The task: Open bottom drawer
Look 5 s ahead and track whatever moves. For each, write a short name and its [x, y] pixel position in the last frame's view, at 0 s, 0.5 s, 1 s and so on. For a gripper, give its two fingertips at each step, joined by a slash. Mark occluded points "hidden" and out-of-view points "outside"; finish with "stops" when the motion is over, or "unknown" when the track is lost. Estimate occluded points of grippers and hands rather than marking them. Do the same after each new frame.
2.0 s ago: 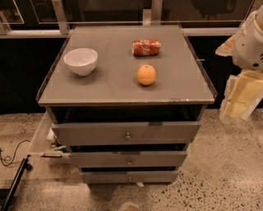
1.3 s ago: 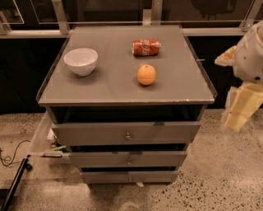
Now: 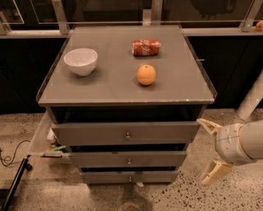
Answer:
robot gripper with tan fingers: [198, 120]/[203, 184] [193, 125]/[198, 187] [182, 139]/[187, 197] [174, 152]/[176, 205] [168, 157]/[169, 205] [171, 156]/[169, 202] [170, 157]/[168, 202] [171, 158]/[170, 201] [172, 160]/[172, 200] [172, 162]/[172, 202] [171, 162]/[171, 203]

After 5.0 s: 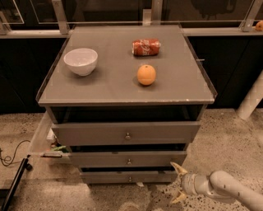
robot gripper with tan fingers: [171, 162]/[171, 203] [165, 169]/[167, 209] [161, 176]/[164, 209] [161, 172]/[163, 207] [162, 168]/[162, 202] [161, 166]/[159, 199] [158, 166]/[156, 197] [157, 165]/[154, 192] [155, 166]/[153, 189] [152, 167]/[151, 182] [150, 168]/[149, 178]

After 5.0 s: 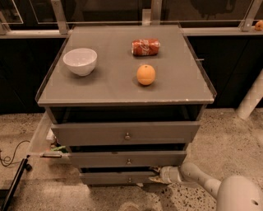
grey drawer with metal knob: [129, 177] [129, 179] [129, 179] [129, 180] [129, 181] [129, 181] stops
robot gripper with tan fingers: [150, 168]/[149, 178] [150, 171]/[150, 180] [152, 172]/[152, 181] [152, 173]/[152, 182] [152, 174]/[152, 185] [155, 172]/[154, 196] [157, 169]/[156, 199] [155, 173]/[154, 193] [154, 179]/[153, 189] [158, 186]/[158, 190] [159, 188]/[158, 190]

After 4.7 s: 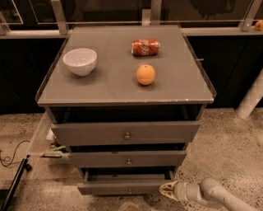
robot gripper with tan fingers: [160, 188]/[159, 190] [158, 188]/[158, 190] [157, 188]/[157, 189] [159, 178]/[160, 199] [161, 169]/[163, 208] [159, 170]/[161, 207] [158, 172]/[159, 205] [157, 176]/[156, 199] [156, 182]/[156, 196] [157, 186]/[157, 196] [158, 188]/[158, 197]

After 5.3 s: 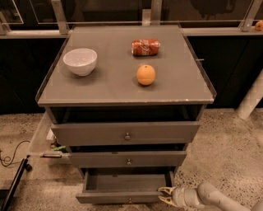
grey drawer with metal knob: [129, 187] [129, 187] [129, 186] [129, 186] [129, 186] [129, 186] [129, 188] [129, 190] [129, 191] [129, 192] [129, 194]
robot gripper with tan fingers: [158, 190]/[159, 197] [158, 190]/[160, 205] [161, 183]/[164, 209] [158, 179]/[161, 209] [157, 180]/[158, 208] [156, 184]/[156, 204] [155, 188]/[155, 199] [155, 192]/[155, 204] [155, 194]/[155, 206] [156, 196]/[155, 208] [157, 200]/[157, 209]

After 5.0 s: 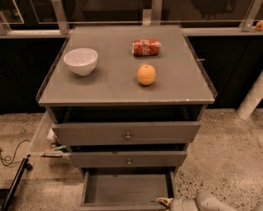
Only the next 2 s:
robot gripper with tan fingers: [157, 200]/[157, 209] [157, 200]/[157, 209] [157, 199]/[157, 209] [157, 198]/[158, 209] [159, 192]/[161, 209]

